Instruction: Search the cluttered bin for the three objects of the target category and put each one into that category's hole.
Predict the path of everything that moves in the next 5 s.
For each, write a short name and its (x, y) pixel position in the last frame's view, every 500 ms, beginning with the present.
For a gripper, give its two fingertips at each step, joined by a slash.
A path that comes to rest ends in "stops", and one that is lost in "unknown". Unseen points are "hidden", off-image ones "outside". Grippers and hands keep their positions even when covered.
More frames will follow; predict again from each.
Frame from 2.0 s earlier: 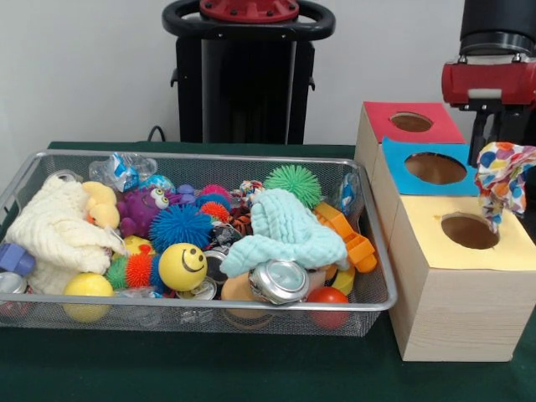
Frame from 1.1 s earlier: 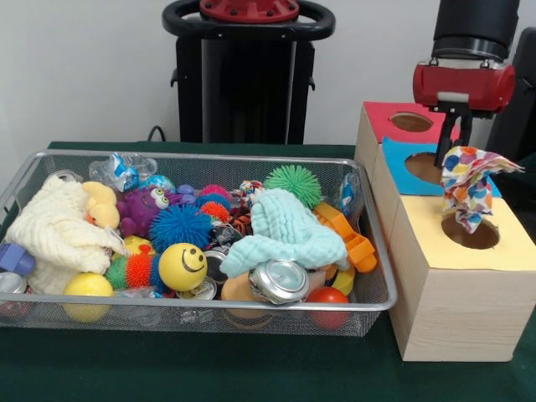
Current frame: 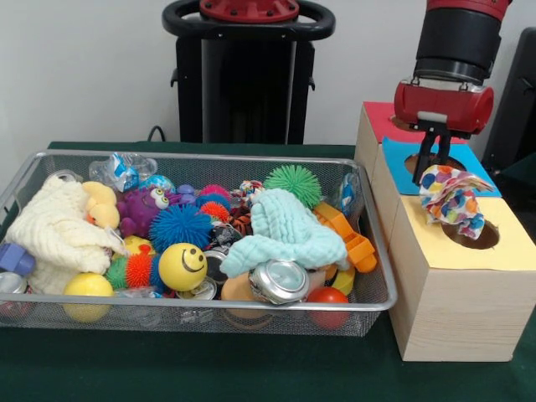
colorful polka-dot cloth: (452, 197) (451, 200) (458, 204) (468, 206) (479, 207) (485, 208) (487, 205) (489, 201) (487, 197) (474, 191) (465, 186)
gripper: (419, 183)/(419, 183) (417, 188)/(417, 188) (426, 190)/(426, 190) (440, 191)/(440, 191) (454, 195)/(454, 195) (462, 198)/(462, 198) (468, 197)/(461, 196) (488, 197)/(453, 191) (487, 195)/(452, 188) (472, 187)/(438, 180) (461, 171)/(427, 164)

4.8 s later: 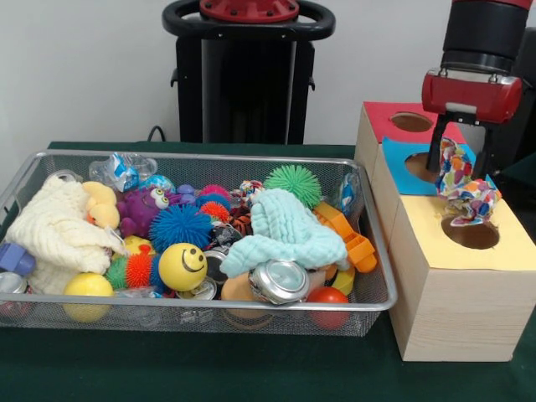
colorful polka-dot cloth: (466, 187) (465, 185) (467, 186) (471, 189) (472, 190) (475, 196) (475, 215) (473, 227) stops
gripper: (463, 176)/(430, 169) (457, 167)/(422, 159) (442, 151)/(441, 151) (450, 151)/(450, 151) (451, 149)/(451, 149) (443, 148)/(443, 148) (410, 165)/(410, 165) (412, 176)/(412, 176) (421, 169)/(421, 169) (449, 160)/(449, 160) (479, 172)/(479, 172)

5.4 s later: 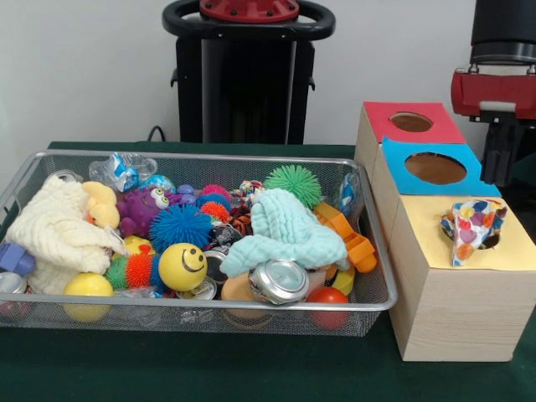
colorful polka-dot cloth: (473, 227) (473, 227) (473, 227) (473, 227) (474, 227) (478, 227) (485, 224) (489, 219) (494, 213) stops
gripper: (487, 181)/(487, 181) (477, 191)/(477, 191) (471, 192)/(471, 192) (467, 192)/(467, 192) (439, 208)/(439, 208) (436, 223)/(436, 223) (449, 219)/(449, 219) (455, 208)/(455, 208) (468, 203)/(468, 203) (490, 182)/(490, 182) (483, 163)/(483, 163)

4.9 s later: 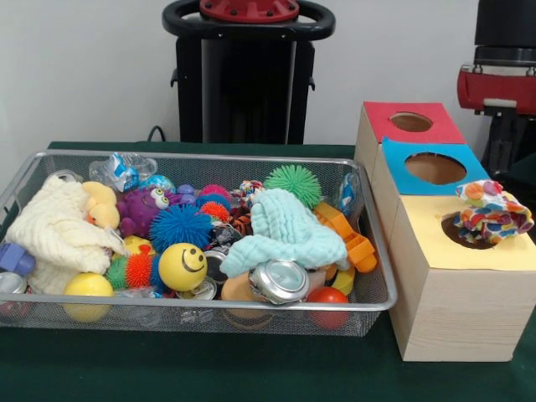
colorful polka-dot cloth: (493, 213) (493, 213) (493, 213) (493, 213) (493, 213) (493, 213) (493, 213) (493, 213) (493, 213) (488, 215) (474, 220)
gripper: (491, 168)/(491, 168) (468, 150)/(468, 150) (465, 146)/(465, 146) (475, 145)/(475, 145) (480, 149)/(480, 149) (489, 162)/(489, 162) (491, 168)/(491, 168) (499, 176)/(499, 176) (515, 185)/(515, 185) (500, 194)/(500, 194) (484, 193)/(484, 193)

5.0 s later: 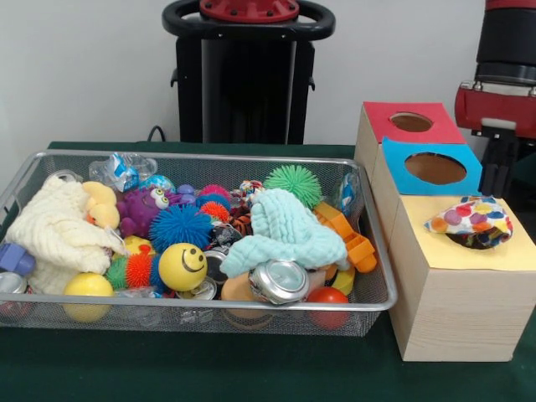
colorful polka-dot cloth: (474, 220) (473, 220) (473, 220) (472, 223) (466, 229) (477, 231) (492, 234) (491, 234) (485, 232) (478, 227) (475, 227)
gripper: (484, 193)/(484, 193) (479, 191)/(479, 191) (481, 189)/(481, 189) (473, 195)/(473, 195) (436, 213)/(436, 213) (447, 224)/(447, 224) (473, 234)/(473, 234) (471, 233)/(471, 233) (464, 228)/(464, 228) (427, 227)/(427, 227) (417, 231)/(417, 231)

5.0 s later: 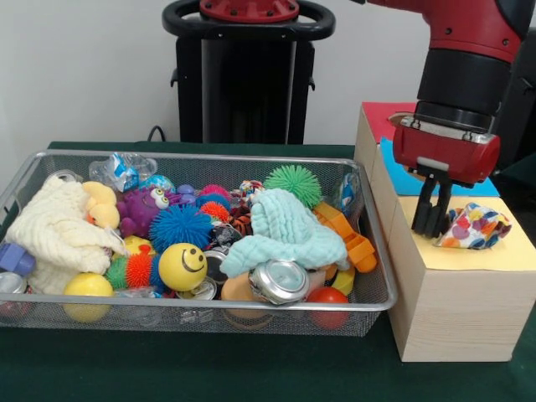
gripper: (417, 231)/(417, 231) (423, 224)/(423, 224) (435, 202)/(435, 202) (451, 192)/(451, 192) (459, 192)/(459, 192) (466, 202)/(466, 202) (480, 209)/(480, 209) (498, 209)/(498, 209) (497, 212)/(497, 212) (496, 211)/(496, 211) (488, 208)/(488, 208)

